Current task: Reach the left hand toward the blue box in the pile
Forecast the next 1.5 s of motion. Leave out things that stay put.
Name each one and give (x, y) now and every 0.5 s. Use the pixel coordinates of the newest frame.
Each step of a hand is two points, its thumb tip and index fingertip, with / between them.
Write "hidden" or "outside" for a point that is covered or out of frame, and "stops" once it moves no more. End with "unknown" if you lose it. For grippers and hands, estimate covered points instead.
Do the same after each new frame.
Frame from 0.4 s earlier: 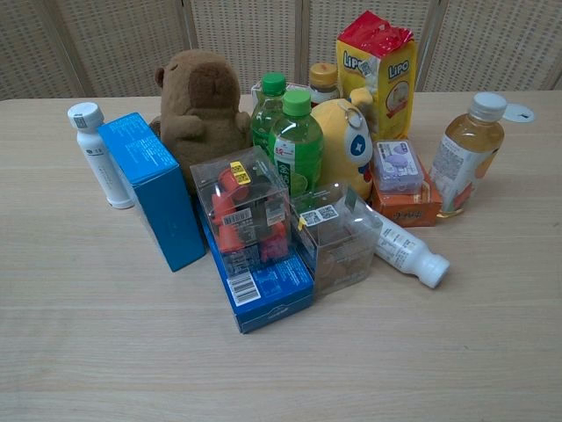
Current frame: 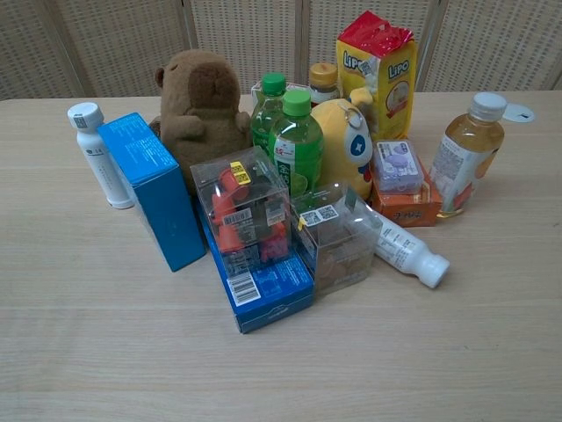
left robot hand: outside (0, 154)/(66, 61) (105, 201)/(182, 113) (129, 209)/(173, 147)

